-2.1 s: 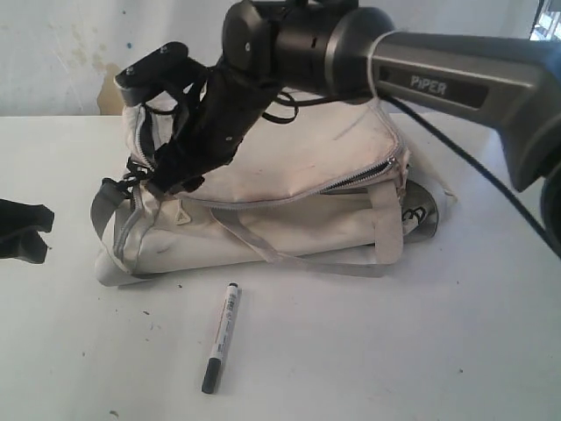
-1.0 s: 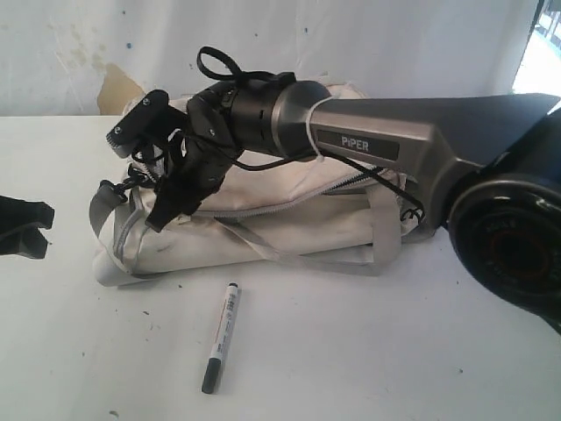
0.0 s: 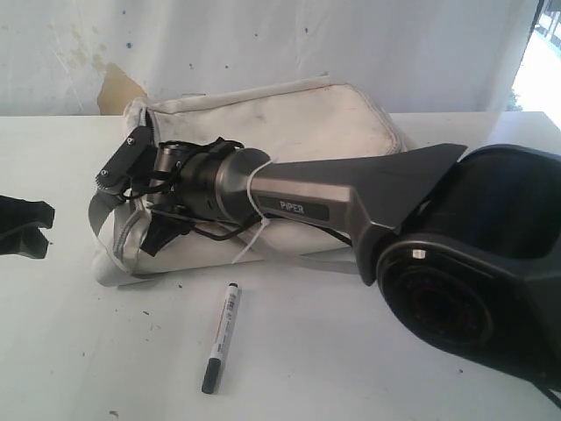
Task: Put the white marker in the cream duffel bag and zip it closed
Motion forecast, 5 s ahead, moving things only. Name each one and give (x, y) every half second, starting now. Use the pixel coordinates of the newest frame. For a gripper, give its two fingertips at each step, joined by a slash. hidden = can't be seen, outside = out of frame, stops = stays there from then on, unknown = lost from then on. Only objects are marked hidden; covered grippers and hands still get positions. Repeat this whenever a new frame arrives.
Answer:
white marker: (220, 338) (220, 338) (220, 338) (220, 338) (220, 338) (220, 338) (220, 338) (220, 338) (214, 310) (208, 276) (202, 232)
cream duffel bag: (266, 185) (266, 185) (268, 186) (275, 180) (277, 175) stops
robot's left gripper: (2, 257)/(52, 252) (2, 255)/(53, 250) (6, 260)/(56, 253) (66, 257)/(109, 252) (123, 276)/(164, 270) (177, 306)/(218, 304) (179, 308)/(224, 317) (197, 329)/(241, 339) (215, 326)/(233, 331) (222, 280)/(234, 283) (209, 227)/(220, 224)
robot's right gripper: (175, 215)/(195, 187) (200, 188)/(202, 185) (244, 134)/(247, 132) (279, 78)/(282, 76) (275, 38)/(277, 35) (284, 43)/(286, 41) stops

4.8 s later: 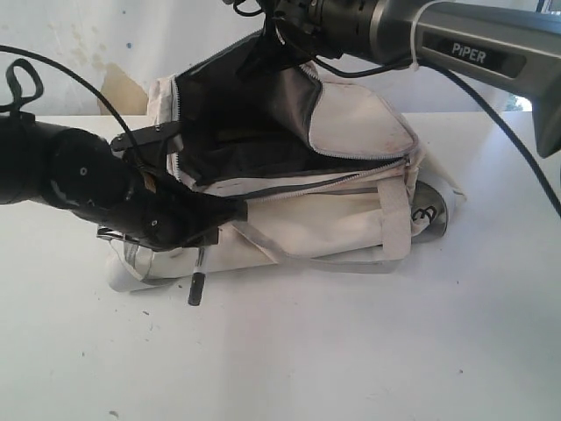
white marker: (203, 256) (200, 196) (206, 153) (207, 144) (209, 139) (212, 141) (216, 152) (217, 156) stops
robot's left gripper: (207, 244)/(219, 242) (205, 183)/(216, 180) (209, 144)/(216, 137) (206, 134)/(214, 128) (208, 124)/(215, 118) (207, 140)/(223, 118) (212, 126)/(236, 94) (206, 125)/(234, 101) (145, 140)/(177, 119) (132, 183)/(165, 159) (169, 191)/(202, 166)
robot's right gripper: (285, 45)/(288, 43) (285, 45)/(288, 43) (287, 46)/(290, 44) (288, 48)/(290, 45) (287, 49)/(290, 47) (287, 49)/(289, 47) (288, 50)/(291, 48) (289, 48)/(292, 46) (282, 60)/(285, 59) (274, 67)/(278, 66) (265, 74)/(268, 73)

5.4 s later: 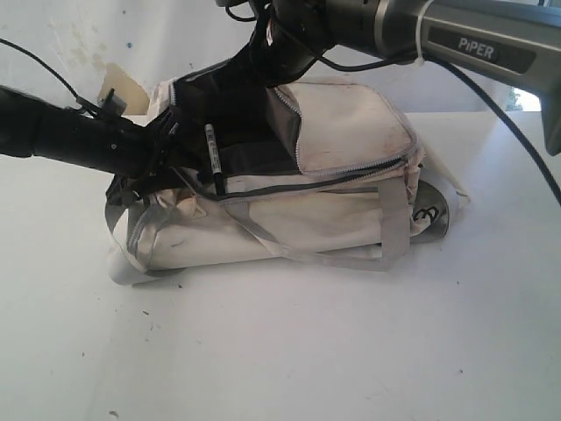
white marker: (215, 160) (231, 155) hidden hidden hidden hidden hidden hidden hidden hidden hidden
cream duffel bag: (278, 175) (280, 176) (279, 180) (277, 183) (276, 183) (275, 183) (275, 183) (275, 183) (275, 183) (269, 185) (266, 185)
robot's left gripper: (191, 184)/(208, 164) (204, 149)/(204, 148) (183, 125)/(183, 124) (178, 162)/(186, 132) (143, 179)/(156, 148) (114, 171)/(136, 149) (186, 178)/(214, 166) (275, 177)/(309, 167) (297, 177)/(333, 170) (334, 188)/(370, 175) (354, 195)/(390, 184)
robot's right gripper: (265, 74)/(268, 73) (265, 74)/(268, 73) (236, 80)/(239, 79) (194, 111)/(218, 100) (187, 136)/(225, 123) (259, 138)/(297, 130) (350, 123)/(388, 122) (407, 139)/(443, 140) (392, 155)/(398, 156) (375, 147)/(380, 149) (364, 138)/(369, 140)

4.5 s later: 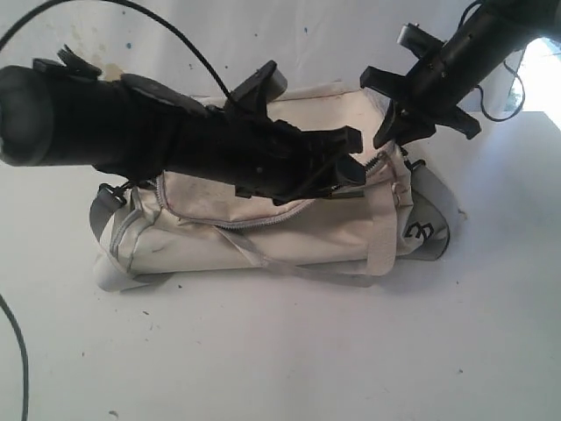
cream duffel bag: (269, 185) (266, 185) (262, 186) (259, 187) (258, 188) (255, 188) (253, 187) (252, 187) (252, 187) (252, 188) (247, 189)
robot's left gripper: (334, 188)/(370, 175) (354, 195)/(390, 184) (364, 178)/(399, 167) (360, 171)/(392, 161) (368, 169)/(399, 170) (373, 164)/(393, 169) (357, 162)/(389, 169) (361, 157)/(381, 161) (381, 167)/(382, 167) (383, 168)/(385, 168) (378, 170)/(379, 170)
robot's right gripper: (375, 147)/(380, 149) (364, 138)/(369, 140) (356, 140)/(361, 142) (355, 139)/(360, 141) (350, 140)/(355, 142) (348, 140)/(352, 142) (343, 138)/(348, 140) stops

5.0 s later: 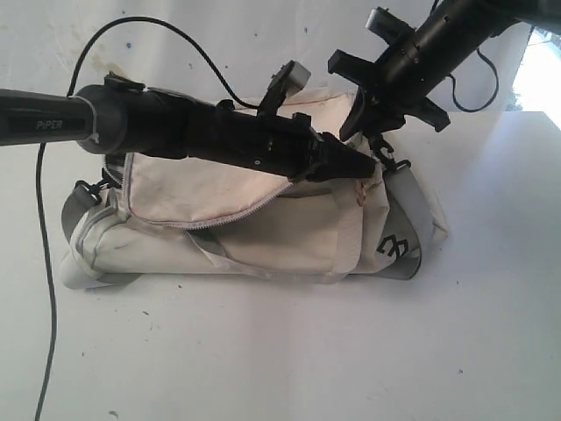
robot's left gripper: (378, 170)/(379, 170) (361, 194)/(362, 194) (322, 202)/(322, 202) (238, 189)/(238, 189) (142, 160)/(143, 160) (113, 138)/(114, 138) (158, 117)/(159, 117) (205, 96)/(205, 96) (202, 99)/(203, 99) (198, 107)/(199, 106) (203, 93)/(204, 93)
robot's right gripper: (342, 140)/(346, 142) (349, 144)/(354, 146) (353, 141)/(358, 144) (365, 140)/(370, 142) (380, 139)/(384, 141) (376, 138)/(380, 140) (384, 133)/(388, 135) (364, 121)/(401, 136) (359, 92)/(395, 101) (369, 97)/(404, 104) (291, 106)/(311, 90)

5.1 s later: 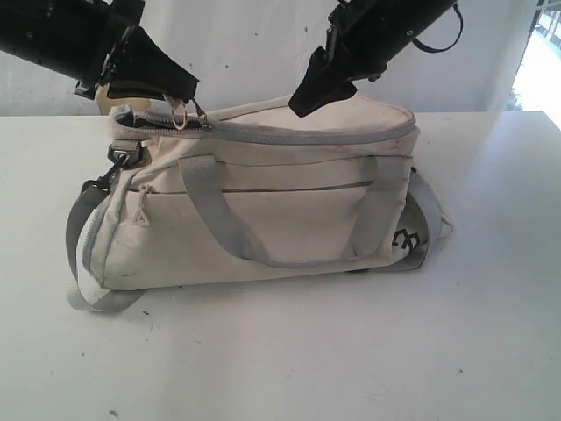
robot's left gripper: (197, 92)/(198, 91) (199, 91)/(200, 90) (207, 79)/(207, 78) (189, 71)/(190, 69) (165, 95)/(165, 94) (166, 81)/(167, 80) (197, 75)/(197, 74) (210, 55)/(211, 54) (178, 79)/(179, 77) (176, 85)/(178, 69) (124, 107)/(135, 62)
robot's right gripper: (293, 112)/(311, 94) (275, 127)/(292, 108) (247, 143)/(259, 120) (239, 154)/(245, 141) (250, 155)/(252, 152) (244, 153)/(246, 151) (243, 151)/(245, 149) (244, 149)/(246, 147) (260, 154)/(262, 152) (247, 154)/(248, 152) (246, 154)/(247, 152)

